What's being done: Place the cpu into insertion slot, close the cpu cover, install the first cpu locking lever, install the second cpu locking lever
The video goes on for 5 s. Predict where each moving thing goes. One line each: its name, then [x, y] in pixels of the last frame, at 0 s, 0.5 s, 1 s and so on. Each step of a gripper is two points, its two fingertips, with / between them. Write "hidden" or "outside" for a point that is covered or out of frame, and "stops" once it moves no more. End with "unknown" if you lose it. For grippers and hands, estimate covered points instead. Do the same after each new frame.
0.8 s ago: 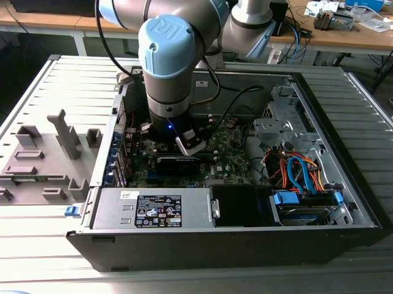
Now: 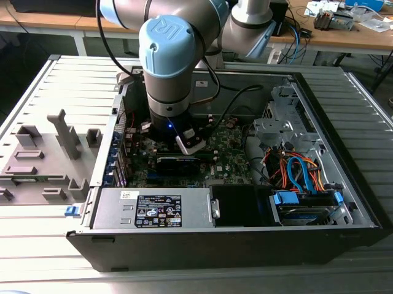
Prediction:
gripper: [172, 147]/[172, 147] [172, 147]/[172, 147] [172, 147]/[172, 147] [172, 148]/[172, 148] [173, 144]/[172, 144] [179, 143]/[179, 143] [184, 137]/[183, 137] [185, 134]/[185, 134] stops

